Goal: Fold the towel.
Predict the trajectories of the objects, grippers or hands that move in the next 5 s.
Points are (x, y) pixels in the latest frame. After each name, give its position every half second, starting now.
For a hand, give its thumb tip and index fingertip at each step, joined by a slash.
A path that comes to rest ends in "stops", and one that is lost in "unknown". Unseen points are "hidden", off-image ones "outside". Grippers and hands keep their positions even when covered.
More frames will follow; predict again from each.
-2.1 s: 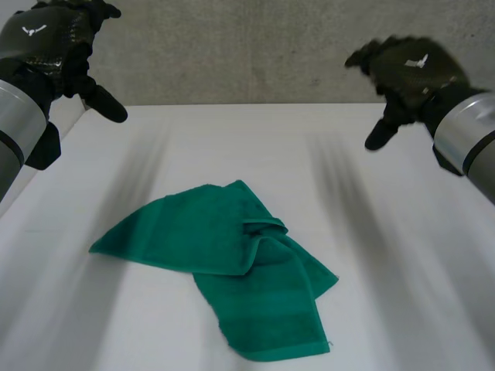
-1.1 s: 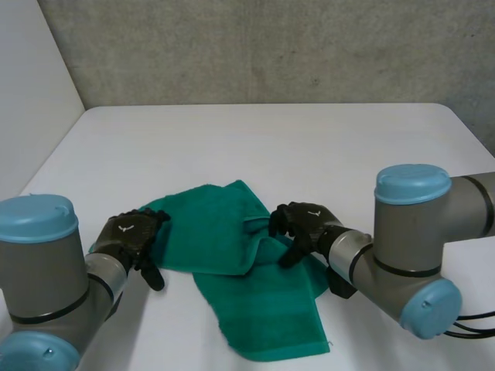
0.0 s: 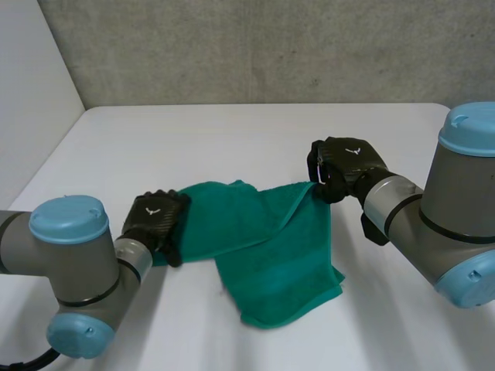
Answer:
green towel: (251, 244) (254, 243) (251, 242) (265, 104) (258, 207) (254, 231) stops
left robot hand: (176, 263)/(187, 201) (190, 250)/(200, 215) (169, 203)/(173, 188) (141, 59)/(148, 51) (166, 227)/(176, 206) (160, 267)/(172, 244) stops
right robot hand: (319, 192)/(314, 180) (329, 193)/(325, 181) (336, 221)/(326, 209) (370, 65)/(360, 60) (335, 257)/(313, 231) (335, 276)/(296, 227) (327, 242)/(289, 207) (332, 241)/(298, 209) (334, 242)/(303, 210) (333, 244)/(302, 210) (332, 230)/(311, 210)

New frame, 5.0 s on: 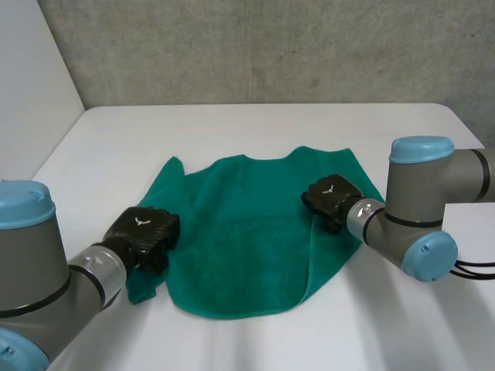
green towel: (253, 230) (261, 203) (270, 177) (253, 51) (238, 169) (232, 215) (232, 214) (234, 224) (238, 240) (242, 237) (244, 218)
left robot hand: (162, 267)/(173, 245) (158, 222)/(167, 201) (154, 176)/(161, 156) (105, 13)/(113, 6) (132, 183)/(141, 161) (121, 273)/(140, 214) (109, 303)/(123, 245) (88, 309)/(101, 266) (48, 315)/(67, 283) (71, 256)/(88, 230) (108, 192)/(119, 159)
right robot hand: (332, 230)/(311, 210) (370, 177)/(353, 159) (407, 124)/(394, 107) (446, 6)/(435, 6) (408, 168)/(396, 154) (404, 231)/(392, 210) (408, 233)/(397, 211) (419, 259)/(398, 231) (440, 299)/(401, 264) (413, 252)/(381, 222) (378, 188)/(363, 156)

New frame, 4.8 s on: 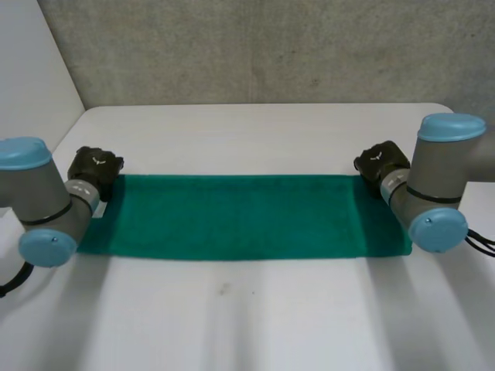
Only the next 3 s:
green towel: (244, 217) (244, 218) (244, 219) (285, 222) (360, 235) (302, 236) (302, 236)
left robot hand: (107, 197)/(117, 175) (109, 186)/(123, 136) (106, 212)/(119, 151) (106, 226)/(120, 162) (105, 233)/(119, 170) (131, 226)/(148, 160) (212, 218)/(232, 150)
right robot hand: (376, 192)/(360, 170) (382, 182)/(367, 134) (392, 233)/(379, 188) (458, 223)/(452, 200) (493, 183)/(483, 158) (270, 271)/(227, 222) (392, 277)/(372, 230)

